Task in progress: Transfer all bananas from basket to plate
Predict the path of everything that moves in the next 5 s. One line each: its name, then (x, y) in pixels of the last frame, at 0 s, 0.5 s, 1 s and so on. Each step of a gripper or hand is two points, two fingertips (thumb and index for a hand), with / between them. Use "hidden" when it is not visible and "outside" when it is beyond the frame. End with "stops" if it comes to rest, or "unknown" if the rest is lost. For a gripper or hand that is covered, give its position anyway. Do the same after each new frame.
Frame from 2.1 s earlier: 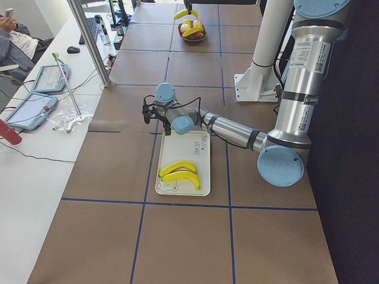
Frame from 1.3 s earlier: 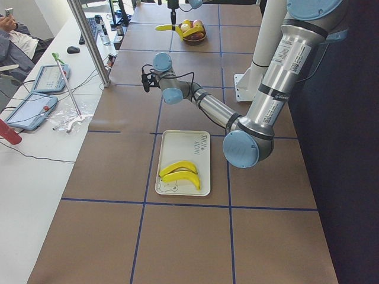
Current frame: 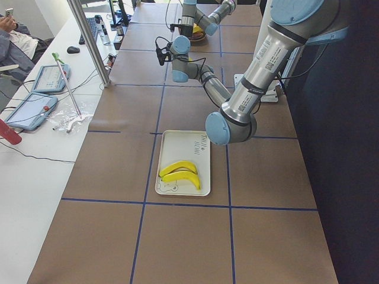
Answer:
bright yellow banana: (182, 59) (182, 59) (182, 59) (182, 59) (182, 59) (183, 59) (183, 59) (183, 63) (183, 75) (183, 88) (185, 105)
robot's left gripper: (174, 67)/(170, 53) (175, 68)/(171, 54) (178, 68)/(175, 55) (179, 66)/(176, 56) (179, 65)/(176, 56) (178, 64)/(176, 57) (178, 64)/(176, 57) (178, 63)/(176, 58) (172, 71)/(171, 65) (170, 88)/(167, 83) (179, 116)/(176, 112)
robot's right gripper: (184, 61)/(184, 61) (187, 63)/(187, 63) (187, 63)/(187, 63) (187, 63)/(187, 63) (188, 64)/(188, 64) (188, 64)/(188, 64) (188, 64)/(188, 64) (186, 61)/(186, 61) (174, 51)/(175, 51) (166, 44)/(168, 39) (164, 32)/(165, 25)

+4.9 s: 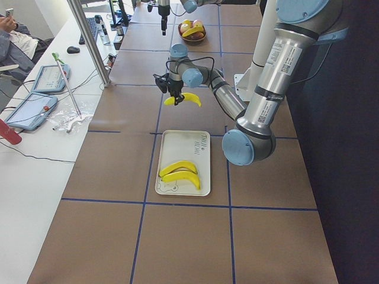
bright yellow banana: (184, 98) (189, 128) (185, 140) (181, 151) (178, 158) stops
robot's left gripper: (177, 110)/(174, 106) (183, 134)/(180, 130) (175, 148)/(173, 144) (172, 159)/(169, 154) (170, 165)/(167, 160) (164, 165)/(157, 151) (163, 145)/(159, 130) (165, 134)/(165, 118) stops
robot's right gripper: (165, 34)/(165, 28) (164, 24)/(163, 18) (164, 24)/(163, 17) (164, 24)/(163, 17) (164, 24)/(163, 17) (164, 23)/(163, 17) (168, 22)/(167, 16) (182, 22)/(181, 15) (193, 29)/(190, 21) (200, 33)/(196, 25) (202, 33)/(198, 26)

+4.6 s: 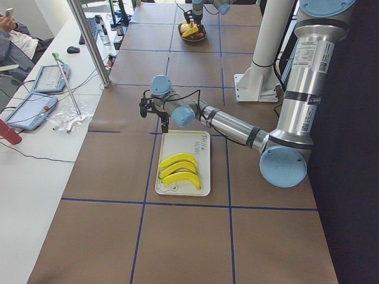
darker yellow banana: (192, 31) (192, 31) (192, 31) (192, 30) (190, 24) (185, 24) (179, 24) (173, 27) (170, 31) (171, 37) (174, 45)
robot's left gripper: (166, 131)/(167, 116) (166, 132)/(167, 116) (166, 132)/(167, 116) (166, 132)/(167, 116) (166, 132)/(167, 116) (166, 131)/(166, 115) (165, 129)/(166, 114) (164, 127)/(165, 111) (166, 114)/(166, 99) (167, 99)/(168, 84) (166, 84)/(166, 68)
robot's right gripper: (201, 33)/(197, 25) (202, 33)/(198, 26) (201, 33)/(198, 28) (201, 32)/(198, 29) (200, 26)/(198, 22) (195, 24)/(193, 20) (188, 28)/(187, 24) (181, 32)/(181, 28) (178, 38)/(178, 35) (179, 44)/(179, 43) (184, 52)/(184, 53)

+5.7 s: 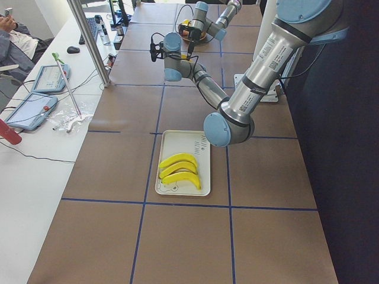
darker yellow banana: (179, 57) (179, 58) (180, 58) (180, 59) (180, 59) (180, 59) (180, 59) (180, 59) (180, 59) (179, 60) (176, 67)
robot's left gripper: (169, 68)/(168, 53) (172, 65)/(170, 50) (175, 65)/(173, 50) (178, 66)/(176, 52) (178, 64)/(177, 54) (178, 64)/(176, 54) (178, 63)/(176, 54) (177, 62)/(177, 56) (177, 62)/(176, 56) (176, 62)/(175, 57) (172, 69)/(171, 63)
robot's right gripper: (188, 61)/(187, 63) (189, 62)/(189, 64) (190, 63)/(190, 65) (190, 63)/(190, 65) (190, 63)/(190, 64) (191, 62)/(190, 64) (191, 63)/(191, 64) (192, 63)/(191, 65) (191, 61)/(191, 64) (185, 59)/(185, 61) (178, 57)/(180, 57)

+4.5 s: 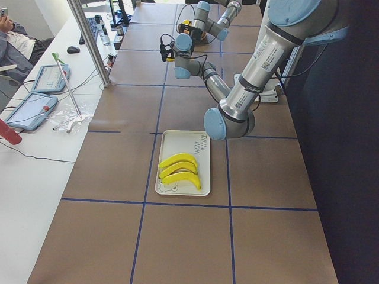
darker yellow banana: (179, 60) (176, 67) (173, 74) (171, 81) (176, 90) (181, 100) (184, 112) (183, 127) (181, 141) (181, 144) (181, 146)
red bottle: (8, 132) (8, 132) (8, 132) (8, 132) (8, 132) (8, 132) (8, 129) (9, 120) (9, 112) (9, 55) (9, 5)
person's hand: (4, 17)/(8, 16) outside outside (13, 61)/(18, 64) (14, 60)/(19, 63) (15, 58)/(19, 61) (14, 64)/(18, 67) (11, 79)/(17, 84) (9, 95)/(15, 102) outside outside
robot's left gripper: (176, 62)/(175, 57) (172, 68)/(171, 63) (168, 76)/(167, 71) (165, 83)/(163, 78) (171, 90)/(169, 86) (178, 101)/(177, 98) (182, 118)/(181, 114) (180, 134)/(179, 130) (176, 145)/(174, 140) (175, 152)/(173, 145) (169, 151)/(166, 138)
robot's right gripper: (185, 59)/(185, 61) (179, 57)/(180, 57) (176, 54)/(178, 53) (175, 52)/(177, 48) (173, 45)/(175, 39) (170, 34)/(170, 27) (171, 19)/(169, 12) (173, 13)/(171, 7) stops

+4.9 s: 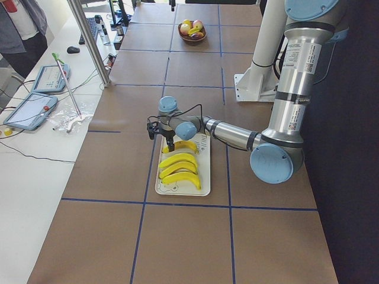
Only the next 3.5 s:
robot's left gripper: (171, 151)/(169, 141) (157, 155)/(157, 140) (148, 179)/(155, 161) (157, 201)/(164, 181) (157, 204)/(165, 184) (162, 208)/(169, 188) (166, 211)/(173, 190) (166, 210)/(173, 189)
robot's right gripper: (173, 12)/(171, 7) (174, 12)/(171, 6) (176, 8)/(174, 2) (184, 1)/outside (189, 1)/outside stops

